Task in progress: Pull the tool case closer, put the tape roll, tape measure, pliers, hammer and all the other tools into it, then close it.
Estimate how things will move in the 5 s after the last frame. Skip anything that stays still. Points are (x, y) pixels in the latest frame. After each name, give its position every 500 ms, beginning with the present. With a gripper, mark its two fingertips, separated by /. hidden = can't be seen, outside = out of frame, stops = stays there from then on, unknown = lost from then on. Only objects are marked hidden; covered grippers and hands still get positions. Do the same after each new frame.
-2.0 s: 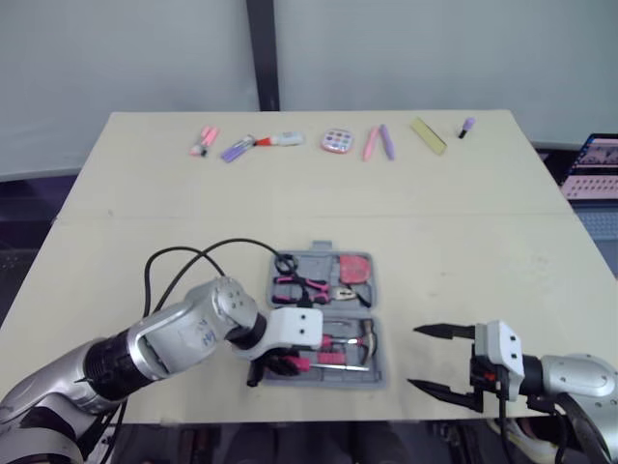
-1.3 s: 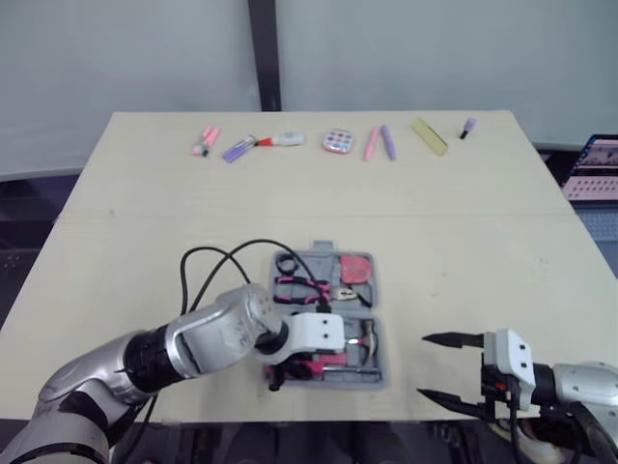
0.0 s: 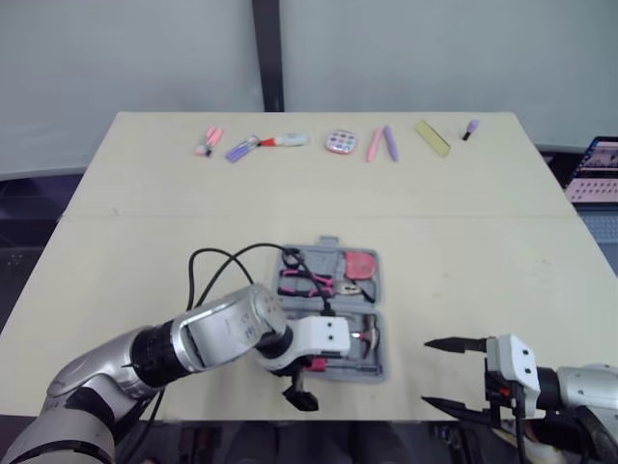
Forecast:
left gripper: (315, 352)/(317, 408) (317, 357)/(318, 362) (314, 350)/(314, 354) (307, 353)/(306, 357) (312, 356)/(311, 360) (315, 357)/(314, 361) (318, 358)/(317, 362) (318, 360)/(317, 364) (310, 355)/(308, 359) (225, 315)/(245, 344) (190, 324)/(214, 351)
right gripper: (423, 344)/(420, 397) (423, 340)/(419, 393) (421, 335)/(417, 387) (419, 330)/(414, 380) (419, 328)/(412, 378) (420, 330)/(412, 380) (420, 332)/(412, 382) (421, 333)/(414, 383) (422, 327)/(414, 376) (407, 319)/(393, 364) (409, 315)/(393, 357)

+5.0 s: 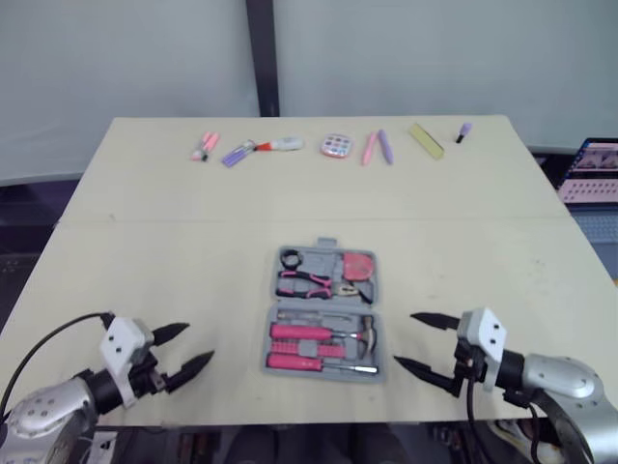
grey tool case: (323, 313) (322, 313) (323, 312) (324, 311) (325, 313) (327, 322) (327, 332) (326, 337) (325, 342) stops
pink-handled screwdriver: (318, 364) (316, 364) (317, 364) (318, 363) (319, 365) (321, 376) (323, 389) (324, 396) (323, 402) stops
left gripper: (190, 324)/(214, 351) (228, 303)/(232, 310) (260, 304)/(260, 307) (273, 300)/(273, 303) (279, 299)/(279, 302) (280, 309)/(280, 311) (280, 319)/(280, 322) (277, 327)/(277, 330) (276, 331)/(276, 334) stops
right gripper: (409, 315)/(393, 357) (396, 308)/(393, 317) (385, 309)/(385, 312) (379, 308)/(379, 311) (377, 309)/(377, 312) (376, 316)/(376, 319) (374, 324)/(374, 327) (373, 326)/(373, 329) (372, 331)/(372, 333) stops

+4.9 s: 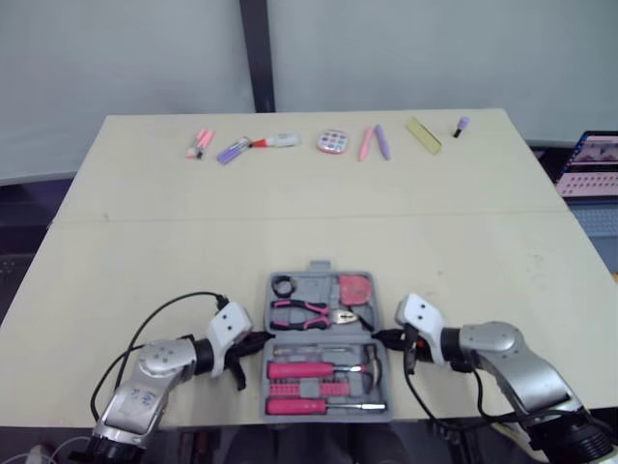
left gripper: (274, 334)/(274, 337) (273, 335)/(273, 338) (265, 335)/(265, 338) (269, 350)/(269, 354) (274, 365)/(273, 369) (279, 377)/(278, 381) (290, 377)/(289, 381) (295, 380)/(294, 384) (296, 381)/(295, 385) (296, 379)/(295, 383) (273, 386)/(273, 390)
right gripper: (371, 334)/(371, 337) (369, 333)/(369, 335) (378, 334)/(378, 337) (385, 324)/(381, 332) (393, 313)/(384, 326) (395, 303)/(385, 318) (371, 295)/(373, 303) (358, 289)/(366, 294) (348, 282)/(356, 288) (344, 281)/(350, 286) (365, 313)/(369, 325)

